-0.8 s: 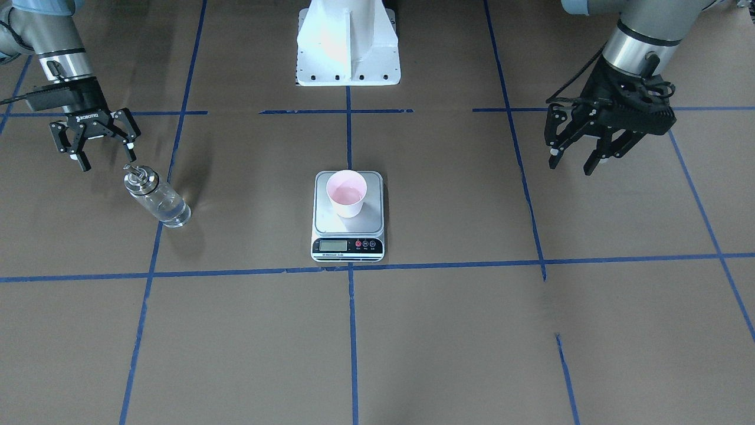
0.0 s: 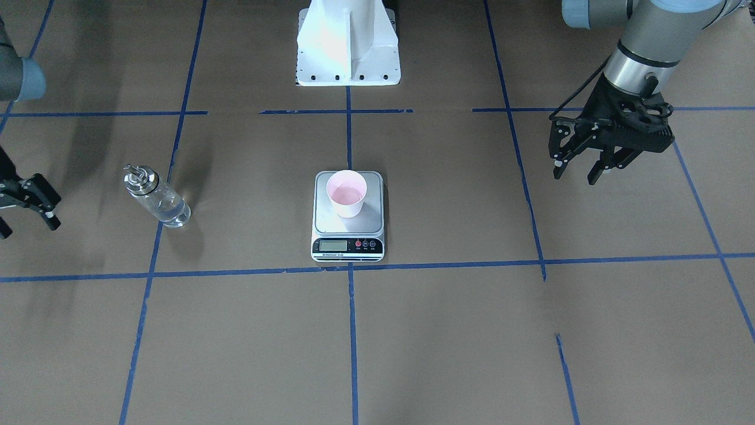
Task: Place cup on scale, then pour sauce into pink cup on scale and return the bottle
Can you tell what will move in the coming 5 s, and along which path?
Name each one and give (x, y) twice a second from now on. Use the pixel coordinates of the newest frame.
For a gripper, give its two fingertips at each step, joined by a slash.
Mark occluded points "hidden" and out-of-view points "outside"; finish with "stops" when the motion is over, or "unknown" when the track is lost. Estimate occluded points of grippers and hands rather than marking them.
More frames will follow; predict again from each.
robot's left gripper: (589, 181)/(558, 176) (630, 202)/(599, 195) (729, 220)/(693, 209) outside outside outside outside outside outside outside outside
robot's right gripper: (57, 228)/(12, 235) outside outside outside outside outside outside outside outside outside outside

